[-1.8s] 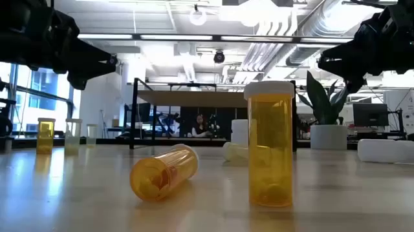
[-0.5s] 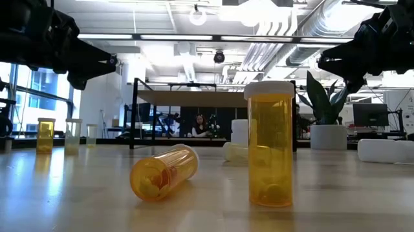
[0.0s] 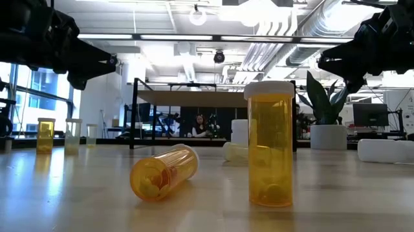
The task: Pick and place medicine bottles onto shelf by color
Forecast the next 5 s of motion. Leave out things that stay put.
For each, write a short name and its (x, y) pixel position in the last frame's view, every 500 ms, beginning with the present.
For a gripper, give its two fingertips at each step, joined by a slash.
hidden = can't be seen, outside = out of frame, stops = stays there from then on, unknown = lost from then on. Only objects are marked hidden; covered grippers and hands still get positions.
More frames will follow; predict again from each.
robot's left gripper: (116, 69)/(111, 58) (116, 69)/(111, 58) (116, 69)/(111, 58) (116, 69)/(111, 58) (115, 69)/(111, 57) (118, 56)/(115, 41) stops
robot's right gripper: (322, 57)/(317, 67) (322, 57)/(317, 67) (322, 57)/(317, 67) (321, 55)/(317, 65) (317, 50)/(315, 63) (322, 23)/(318, 37) outside/(322, 3) (298, 8)/(298, 27) (277, 40)/(275, 54) (255, 65)/(250, 77) (245, 95)/(238, 104)

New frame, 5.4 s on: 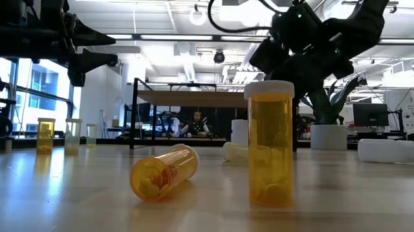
white medicine bottle: (243, 139) (243, 139) (243, 139) (241, 136) (218, 95) (210, 66) (220, 63) (238, 73) (240, 85) (238, 89) (237, 90)
robot's right gripper: (242, 119)/(235, 123) (243, 121)/(236, 126) (243, 123)/(237, 127) (242, 125)/(239, 127) (218, 76)/(218, 84) (203, 44)/(205, 48) (218, 51)/(222, 54) (237, 67)/(241, 69) (237, 81)/(241, 83) (233, 84)/(237, 86) (233, 84)/(238, 87)

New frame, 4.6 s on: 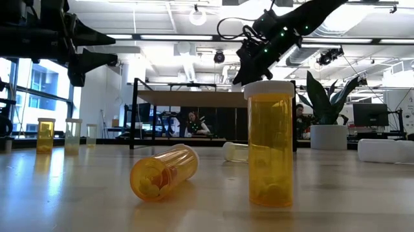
robot's left gripper: (118, 57)/(116, 43) (118, 57)/(116, 43) (117, 68)/(117, 53) (118, 46)/(116, 30) (107, 56)/(102, 45) (102, 80)/(94, 70) (87, 81)/(80, 70) (82, 92)/(71, 85) (79, 111)/(69, 109) (77, 119)/(67, 120) (78, 123)/(68, 123)
robot's right gripper: (233, 84)/(237, 86) (234, 85)/(239, 87) (232, 77)/(238, 80) (230, 61)/(236, 65) (229, 58)/(235, 61) stops

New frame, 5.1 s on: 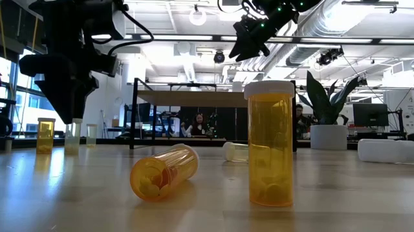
clear yellowish pill bottle: (72, 137) (72, 136) (72, 135) (71, 134) (103, 92) (132, 59) (152, 55) (164, 70) (171, 83) (170, 89) (171, 89)
robot's left gripper: (78, 123)/(68, 123) (75, 123)/(68, 123) (78, 123)/(73, 123) (75, 120)/(70, 119) (100, 82)/(97, 79) (135, 45)/(134, 43) (155, 41)/(157, 41) (167, 62)/(170, 60) (168, 79)/(171, 78) (167, 83)/(171, 82) (169, 83)/(173, 81)

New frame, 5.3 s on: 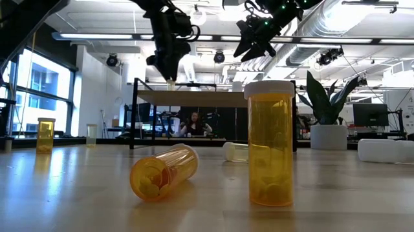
robot's left gripper: (169, 82)/(174, 80) (167, 62)/(172, 60) (166, 44)/(169, 39) (170, 32)/(172, 23) (166, 29)/(167, 17) (165, 20)/(163, 5) (160, 11)/outside (154, 2)/outside stops
robot's right gripper: (234, 57)/(241, 61) (237, 54)/(244, 59) (244, 36)/(250, 43) (253, 43)/(259, 52) (262, 42)/(270, 53) (313, 25)/(321, 40) outside/(403, 9) outside outside outside outside

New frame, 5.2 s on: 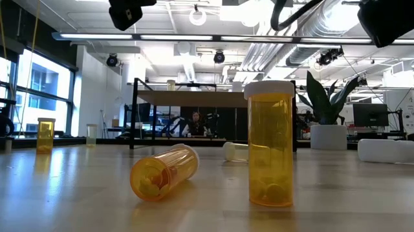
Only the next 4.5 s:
clear bluish pill bottle: hidden hidden hidden (386, 88) (272, 52) (253, 55) (257, 61) (263, 56) (261, 63) (263, 79)
robot's left gripper: (154, 2)/outside (154, 2)/outside (157, 7)/outside (164, 21)/(163, 7) (165, 37)/(165, 26) (166, 41)/(166, 32) (166, 45)/(168, 37) (165, 49)/(167, 42) stops
robot's right gripper: outside outside outside (375, 57)/(377, 67) (271, 36)/(277, 44) (254, 42)/(257, 46) (259, 51)/(263, 53) (262, 46)/(265, 48) (261, 54)/(264, 56) (262, 71)/(265, 72)

